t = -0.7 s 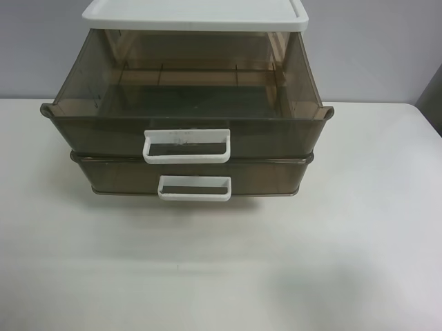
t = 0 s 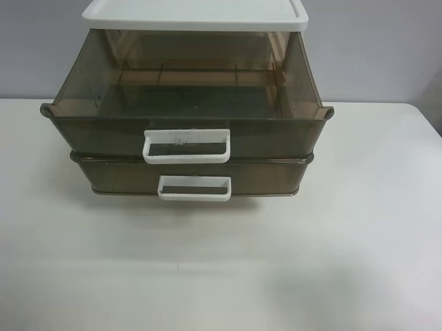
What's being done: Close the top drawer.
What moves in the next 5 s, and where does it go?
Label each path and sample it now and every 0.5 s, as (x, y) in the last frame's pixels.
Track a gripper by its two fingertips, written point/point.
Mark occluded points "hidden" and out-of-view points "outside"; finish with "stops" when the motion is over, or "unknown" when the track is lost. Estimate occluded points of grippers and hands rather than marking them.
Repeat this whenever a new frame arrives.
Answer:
translucent brown drawer with white handle: (188, 95) (188, 95) (188, 95) (188, 94) (190, 89) (193, 84) (195, 75) (196, 63) (195, 56) stops
black robot gripper: outside outside outside (164, 195)/(178, 197) (174, 168)/(186, 170) (184, 142)/(195, 143) (190, 111)/(199, 113) (194, 78)/(202, 80) (195, 63)/(203, 64) outside outside

